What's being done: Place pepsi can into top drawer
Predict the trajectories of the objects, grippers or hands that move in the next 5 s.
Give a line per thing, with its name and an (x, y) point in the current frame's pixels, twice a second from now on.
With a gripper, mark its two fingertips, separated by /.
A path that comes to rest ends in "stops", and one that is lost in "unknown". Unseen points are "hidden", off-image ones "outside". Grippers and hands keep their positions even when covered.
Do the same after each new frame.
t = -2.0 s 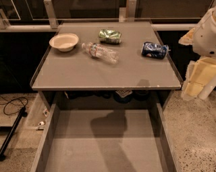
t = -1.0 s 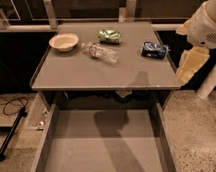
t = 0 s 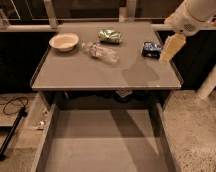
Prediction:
robot gripper: (162, 62)/(165, 22) (159, 60)/(163, 25) (157, 60)/(163, 30) (154, 60)/(161, 33) (152, 61)/(159, 34) (151, 62)/(157, 35) (150, 63)/(156, 37) (149, 63)/(155, 38) (149, 61)/(154, 41) (148, 59)/(153, 44) (148, 58)/(153, 44)

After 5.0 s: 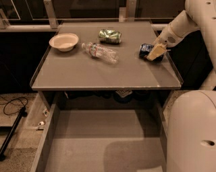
blue pepsi can: (152, 53) (151, 53) (150, 52) (153, 51) (159, 52) (163, 59) (166, 79) (161, 84) (152, 97) (147, 103) (140, 107)
robot gripper: (148, 58)/(153, 44) (148, 58)/(153, 44) (147, 58)/(152, 43) (149, 58)/(153, 42) (155, 60)/(158, 42) (160, 68)/(162, 49) (162, 88)/(165, 69) (157, 94)/(161, 74) (148, 108)/(152, 88) (143, 114)/(148, 94) (136, 117)/(141, 98)

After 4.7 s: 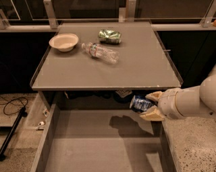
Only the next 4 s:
blue pepsi can: (145, 105) (138, 108) (131, 111) (119, 117) (114, 122) (114, 125) stops
robot gripper: (141, 116)/(146, 97) (134, 118)/(139, 99) (126, 120)/(131, 102) (115, 126)/(121, 109) (110, 131)/(117, 113) (110, 134)/(117, 116) (110, 135)/(117, 118) stops

